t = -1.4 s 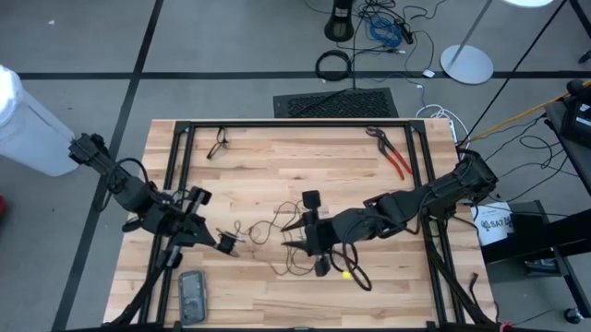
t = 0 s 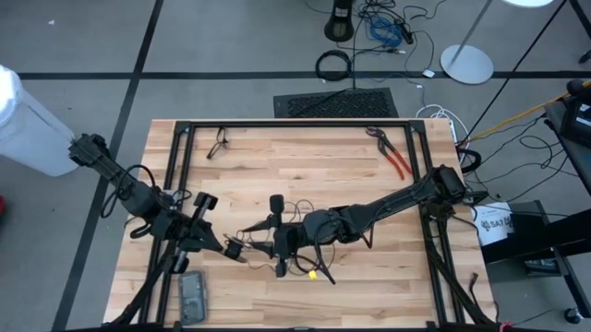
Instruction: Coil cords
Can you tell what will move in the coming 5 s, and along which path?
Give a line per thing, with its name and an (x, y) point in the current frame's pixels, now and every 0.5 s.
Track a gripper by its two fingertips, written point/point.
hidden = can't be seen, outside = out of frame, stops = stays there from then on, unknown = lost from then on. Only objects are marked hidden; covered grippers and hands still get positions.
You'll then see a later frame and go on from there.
black cable spool: (234, 248) (238, 254) (241, 260) (243, 260) (240, 249) (237, 239) (236, 235) (241, 250) (243, 290) (257, 274) (249, 265)
robot's left gripper: (221, 252)/(221, 252) (227, 254)/(227, 254) (227, 255)/(227, 255) (233, 268)/(233, 268) (246, 254)/(246, 254) (231, 239)/(231, 239) (222, 236)/(222, 236) (230, 254)/(230, 254) (230, 286)/(230, 286) (246, 274)/(246, 274) (240, 261)/(240, 261)
robot's right gripper: (243, 242)/(242, 231) (243, 249)/(241, 239) (242, 240)/(242, 240) (254, 229)/(254, 229) (267, 237)/(267, 237) (288, 240)/(288, 240) (292, 239)/(292, 239) (280, 235)/(280, 235) (273, 231)/(273, 231) (279, 253)/(279, 253) (301, 263)/(301, 263)

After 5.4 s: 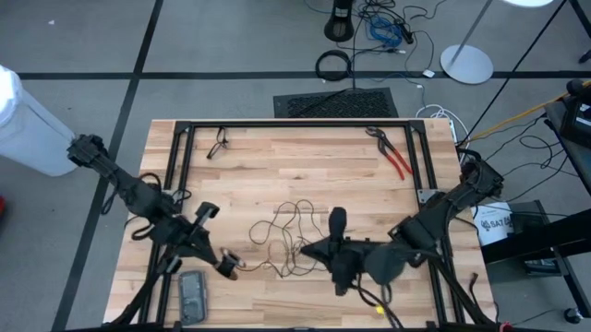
black cable spool: (228, 264) (207, 293) (214, 306) (232, 300) (247, 289) (258, 270) (243, 259) (204, 276) (197, 279) (200, 276) (207, 274)
robot's left gripper: (216, 264)/(216, 264) (195, 290)/(195, 290) (202, 301)/(202, 301) (207, 300)/(207, 300) (237, 285)/(237, 285) (246, 271)/(246, 271) (237, 255)/(237, 255) (188, 275)/(188, 275) (188, 275)/(188, 275) (189, 274)/(189, 274) (192, 272)/(192, 272)
robot's right gripper: (301, 249)/(301, 249) (283, 251)/(283, 251) (276, 221)/(276, 221) (277, 207)/(277, 207) (283, 215)/(283, 215) (314, 242)/(314, 242) (324, 258)/(324, 258) (320, 233)/(320, 233) (324, 218)/(324, 216) (287, 236)/(286, 223) (243, 261)/(239, 247)

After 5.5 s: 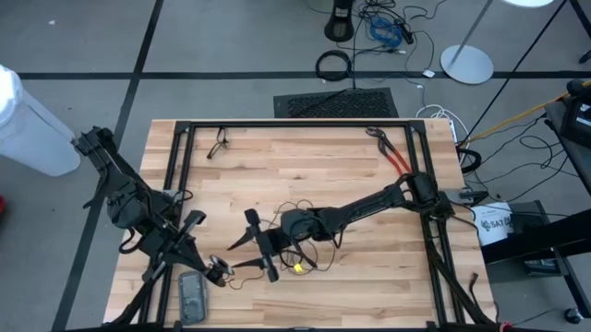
black cable spool: (218, 271) (221, 266) (225, 260) (227, 260) (228, 280) (226, 289) (218, 289) (209, 289) (198, 304) (211, 313) (235, 311)
robot's left gripper: (205, 271)/(205, 271) (210, 264)/(210, 264) (214, 257)/(214, 257) (214, 258)/(214, 258) (213, 283)/(213, 283) (218, 287)/(218, 287) (227, 271)/(227, 271) (198, 285)/(198, 285) (182, 301)/(182, 301) (197, 312)/(197, 312) (224, 307)/(224, 307)
robot's right gripper: (232, 266)/(227, 251) (232, 270)/(227, 256) (234, 273)/(228, 259) (230, 262)/(230, 261) (237, 251)/(237, 251) (250, 242)/(250, 242) (264, 258)/(264, 258) (276, 262)/(276, 262) (275, 256)/(275, 256) (264, 238)/(264, 238) (255, 247)/(255, 247)

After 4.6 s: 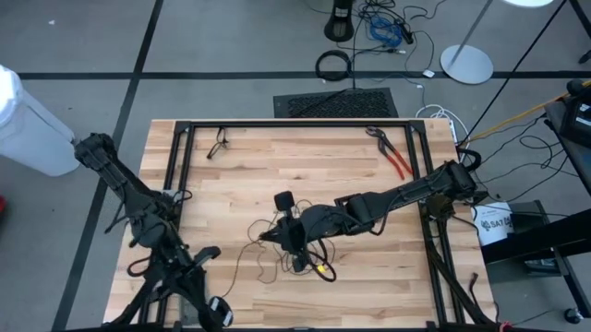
black cable spool: (215, 314) (237, 310) (237, 304) (226, 296) (216, 298) (220, 307) (239, 308) (244, 302) (246, 290) (227, 281) (238, 238)
robot's left gripper: (203, 312)/(203, 312) (227, 305)/(227, 305) (229, 303)/(229, 303) (220, 289)/(220, 289) (200, 296)/(200, 296) (206, 305)/(206, 305) (225, 307)/(225, 307) (231, 301)/(231, 301) (233, 289)/(233, 289) (214, 281)/(214, 281) (234, 232)/(234, 232)
robot's right gripper: (260, 238)/(260, 238) (258, 251)/(258, 251) (278, 278)/(278, 278) (287, 285)/(287, 285) (281, 266)/(281, 266) (268, 226)/(268, 226) (266, 218)/(266, 218) (282, 248)/(282, 248) (300, 278)/(300, 278) (304, 272)/(304, 271) (295, 237)/(295, 233)

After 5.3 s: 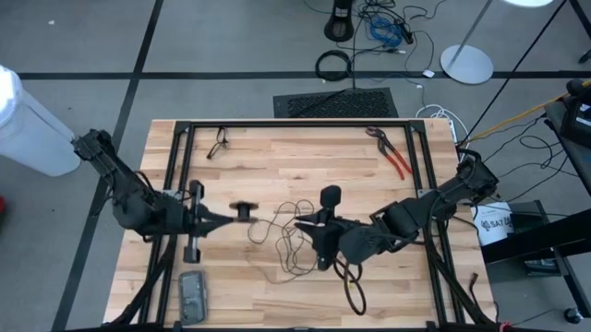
black cable spool: (244, 212) (244, 208) (247, 219) (251, 225) (253, 228) (254, 238) (254, 244) stops
robot's left gripper: (233, 220)/(233, 220) (233, 218)/(233, 218) (237, 227)/(237, 227) (242, 232)/(242, 232) (243, 234)/(243, 234) (242, 250)/(242, 250) stops
robot's right gripper: (296, 223)/(296, 219) (296, 221)/(296, 217) (292, 220)/(292, 216) (292, 221)/(292, 217) (292, 221)/(292, 217) (292, 221)/(292, 217) (292, 221)/(292, 217) (292, 221)/(292, 217) (288, 219)/(288, 215) (285, 216)/(285, 211) (282, 232)/(282, 227)

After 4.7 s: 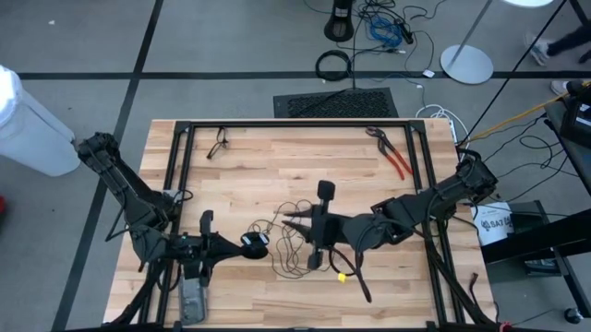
robot's right gripper: (283, 221)/(284, 216) (281, 228)/(281, 224) (281, 225)/(281, 221) (270, 217)/(270, 212) (268, 238)/(268, 223) (265, 248)/(265, 233) (273, 255)/(274, 240) (266, 250)/(266, 234) (262, 256)/(261, 239) (260, 256)/(259, 245) (259, 249)/(259, 242)

